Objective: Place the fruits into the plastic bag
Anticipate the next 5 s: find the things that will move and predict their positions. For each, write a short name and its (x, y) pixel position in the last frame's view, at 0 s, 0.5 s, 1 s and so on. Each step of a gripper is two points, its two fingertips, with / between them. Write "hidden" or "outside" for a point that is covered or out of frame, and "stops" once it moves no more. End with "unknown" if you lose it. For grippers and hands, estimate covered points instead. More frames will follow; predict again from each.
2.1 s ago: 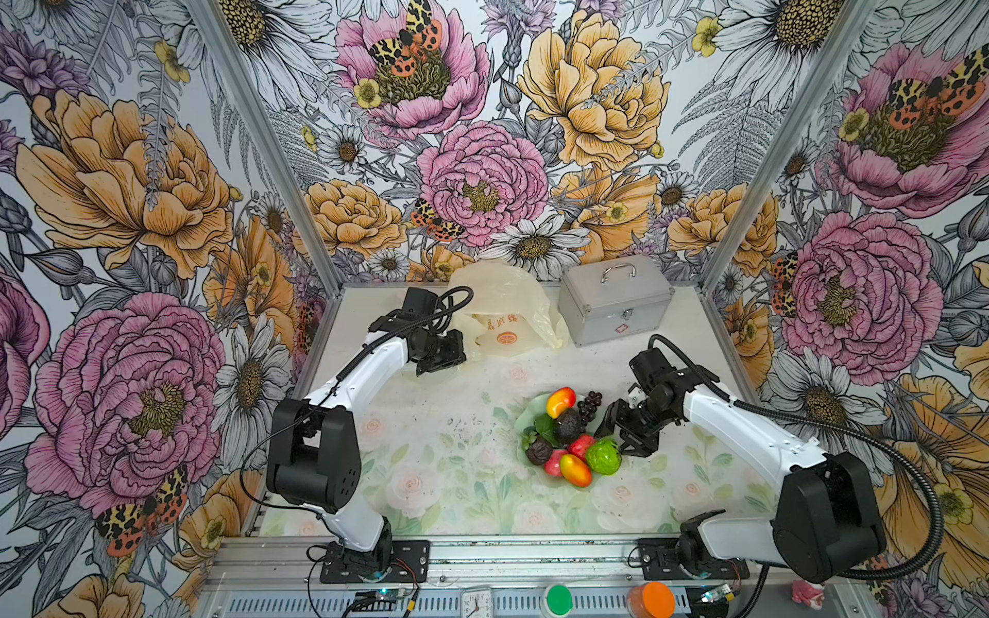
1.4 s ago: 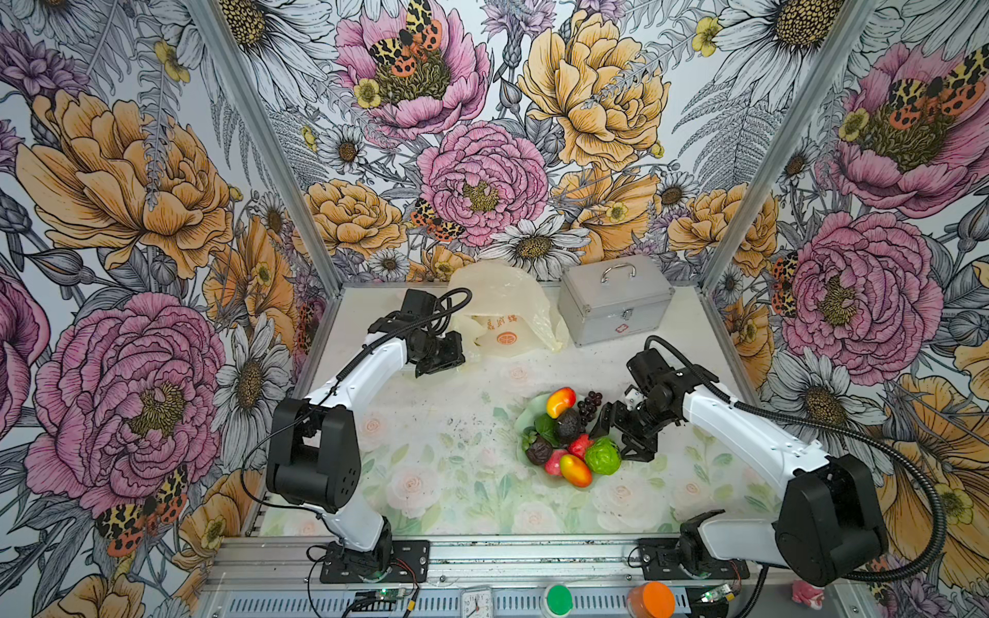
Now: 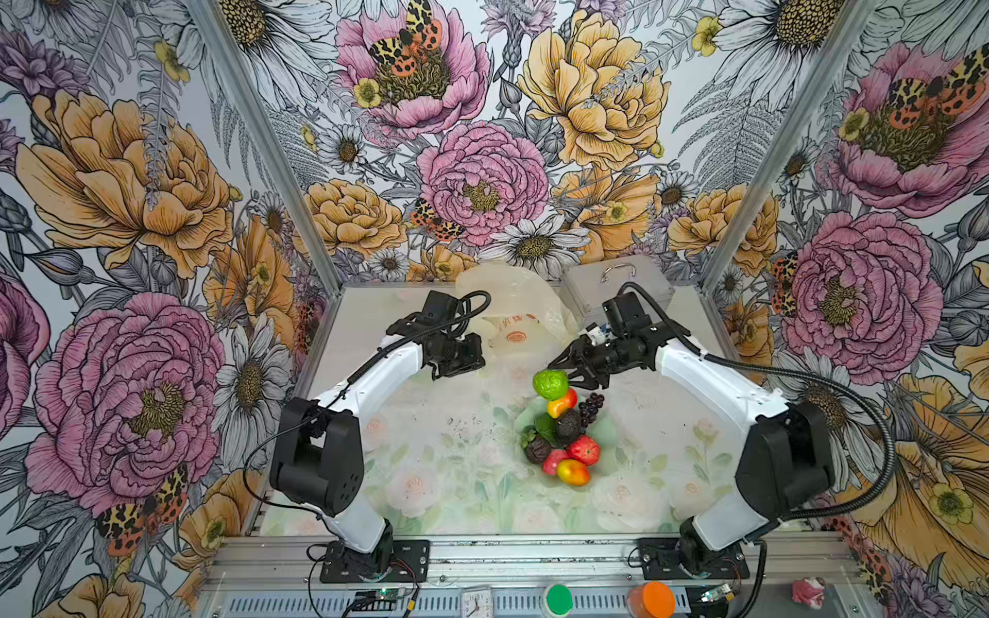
green round fruit: (550, 383) (519, 331) (505, 312) (505, 307) (507, 308) (508, 310) (508, 311) (508, 311) (508, 311) (507, 312) (501, 307)
dark avocado: (569, 423) (569, 423) (569, 423) (569, 423) (569, 423) (569, 423) (569, 424) (564, 419) (538, 380) (507, 328) (504, 308)
robot's left gripper: (484, 364)/(484, 363) (496, 365)/(497, 365) (498, 348)/(499, 347) (483, 342)/(484, 342) (488, 348)/(489, 348) (491, 364)/(492, 363) (489, 366)/(490, 366) (489, 367)/(489, 366) (489, 367)/(489, 366) (495, 369)/(496, 369) (499, 364)/(500, 364)
robot's right gripper: (550, 367)/(561, 381) (519, 318)/(528, 330) (503, 277)/(514, 295) (518, 299)/(532, 317) (559, 371)/(588, 383) (555, 416)/(585, 423) (555, 424)/(581, 428) (558, 424)/(576, 427) (533, 371)/(548, 379) (503, 321)/(515, 329) (491, 309)/(504, 321)

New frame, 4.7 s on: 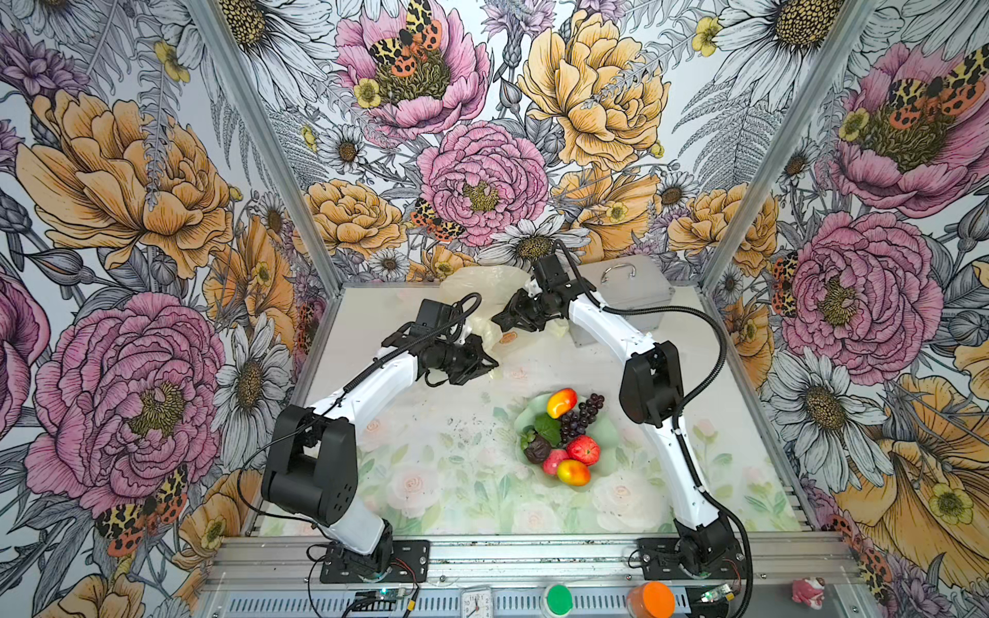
dark avocado: (504, 320) (504, 300) hidden hidden hidden hidden hidden hidden hidden hidden hidden
robot's left gripper: (497, 366)/(498, 366) (500, 363)/(500, 363) (496, 361)/(497, 361) (493, 365)/(494, 364) (490, 367)/(491, 367) (489, 369)/(490, 368) (483, 371)/(484, 370) (477, 375)/(478, 374) stops
robot's right gripper: (499, 315)/(511, 324) (486, 299)/(500, 315) (491, 293)/(506, 311) (509, 311)/(527, 328) (531, 337)/(552, 349) (546, 365)/(577, 369) (552, 392)/(593, 388) (541, 397)/(580, 392) (544, 404)/(579, 398) stops

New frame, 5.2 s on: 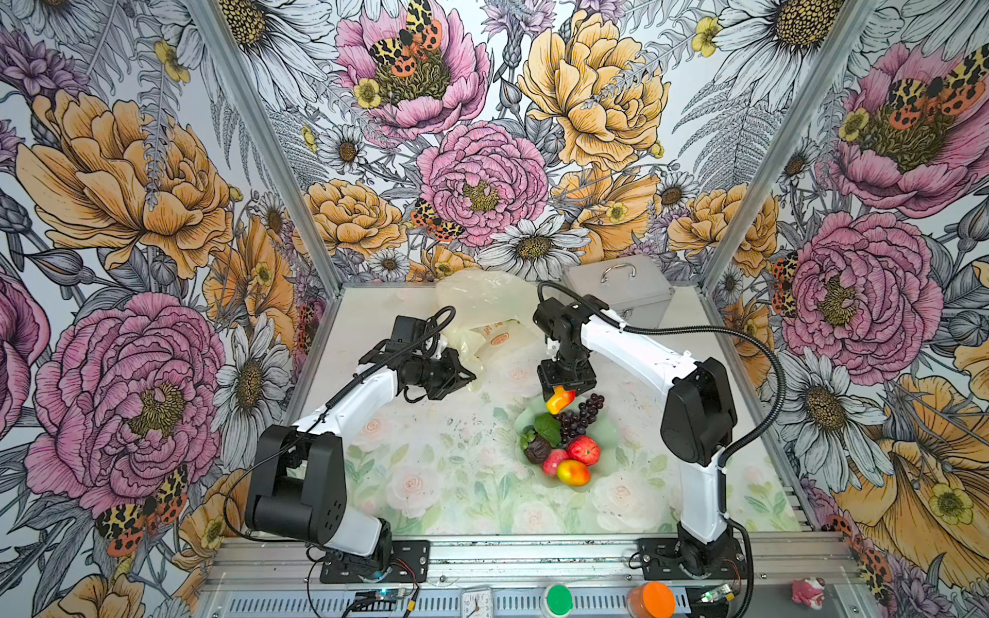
red-yellow mango: (559, 399) (525, 345) (496, 324) (493, 329) (493, 329) (493, 331) stops
robot's right gripper: (548, 398)/(576, 394) (515, 337)/(535, 351) (484, 312)/(501, 332) (481, 306)/(500, 327) (510, 299)/(535, 322) (555, 336)/(587, 351) (560, 410)/(598, 416) (543, 481)/(584, 471) (555, 490)/(593, 474) (559, 479)/(587, 465) (567, 467)/(585, 458)

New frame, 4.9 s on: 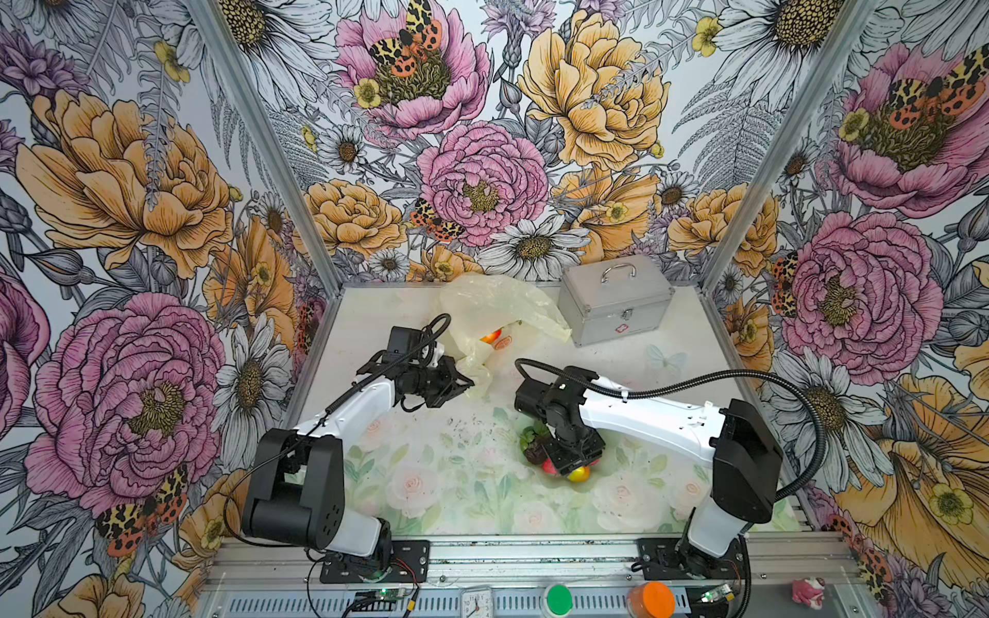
orange-yellow mango: (575, 468) (572, 402) (519, 353) (494, 330) stops
dark purple mangosteen: (536, 448) (536, 448) (536, 448) (536, 448) (536, 448) (536, 448) (536, 448) (536, 448) (536, 448) (536, 443) (554, 408)
robot's left gripper: (473, 385)/(474, 385) (480, 387)/(481, 386) (491, 381)/(492, 380) (494, 381)/(495, 380) (489, 378)/(490, 377) (487, 374)/(488, 374) (488, 375)/(488, 375) stops
robot's right gripper: (567, 471)/(584, 463) (563, 399)/(580, 401) (506, 335)/(517, 343) (474, 317)/(488, 332) (486, 317)/(502, 334) (524, 354)/(551, 369) (525, 439)/(560, 428) (522, 452)/(554, 438) (522, 455)/(548, 442) (527, 448)/(548, 439) (548, 406)/(570, 407)

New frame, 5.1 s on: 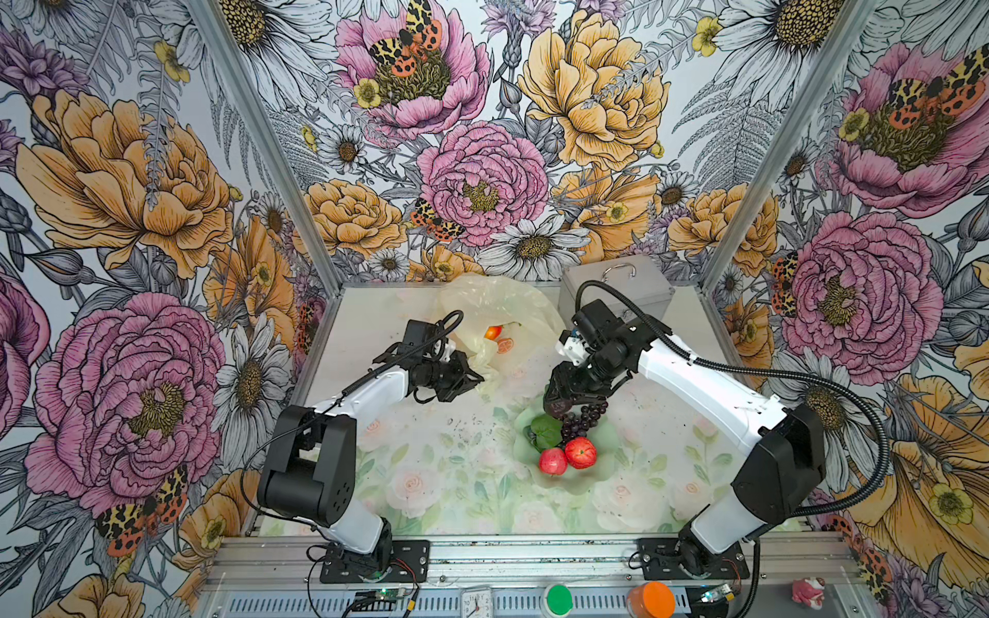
dark purple mangosteen: (556, 403) (527, 362) (513, 342) (506, 334) stops
red apple: (579, 453) (579, 453) (579, 453) (579, 453) (579, 453) (579, 453) (581, 453) (584, 451) (580, 445) (557, 396) (509, 345)
robot's right gripper: (547, 401)/(568, 403) (519, 358)/(536, 368) (501, 332)/(516, 344) (497, 296)/(516, 313) (515, 324)/(536, 341) (553, 420)/(592, 423) (567, 450)/(603, 445) (567, 455)/(599, 449) (570, 454)/(597, 449) (544, 387)/(565, 395) (499, 339)/(516, 348)

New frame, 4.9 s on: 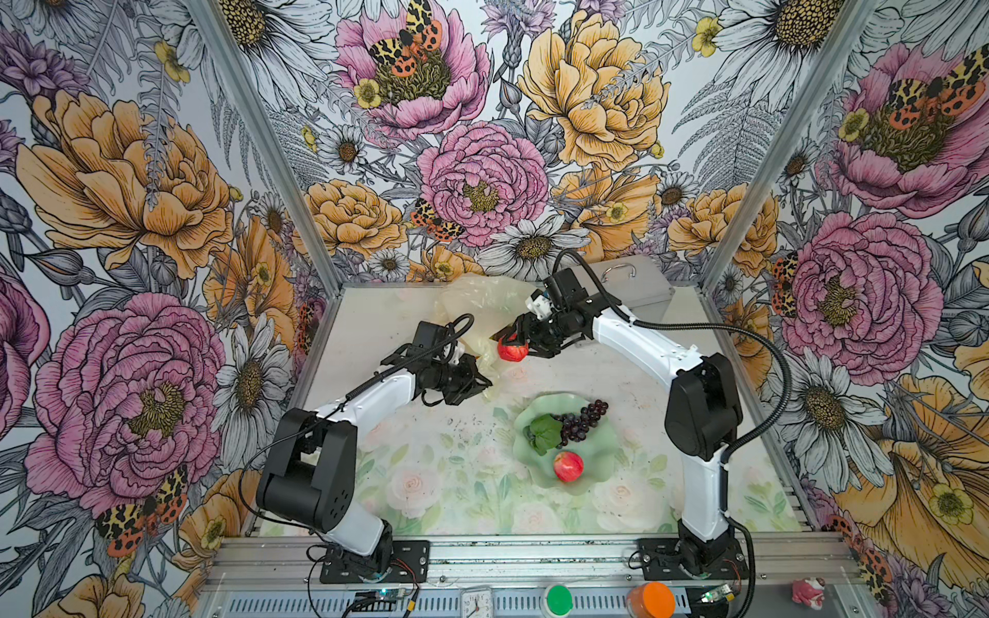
red apple: (512, 348) (495, 329) hidden hidden hidden hidden hidden hidden hidden hidden hidden
pink-red peach: (569, 467) (569, 467) (569, 467) (569, 467) (569, 467) (569, 467) (569, 467) (569, 467) (569, 463) (531, 396) (494, 336)
robot's left gripper: (491, 386)/(492, 385) (495, 382)/(496, 381) (487, 378)/(487, 377) (478, 377)/(478, 377) (474, 381)/(475, 381) (470, 383)/(471, 382) (468, 384)/(469, 383) (465, 386)/(465, 385) (462, 386)/(463, 386) (466, 387)/(466, 386) (474, 381)/(475, 381)
robot's right gripper: (503, 343)/(521, 352) (479, 321)/(494, 333) (461, 298)/(476, 315) (482, 318)/(501, 334) (512, 347)/(538, 358) (555, 432)/(590, 431) (556, 464)/(591, 458) (553, 471)/(586, 464) (555, 464)/(581, 459) (542, 390)/(564, 398) (482, 333)/(499, 345)

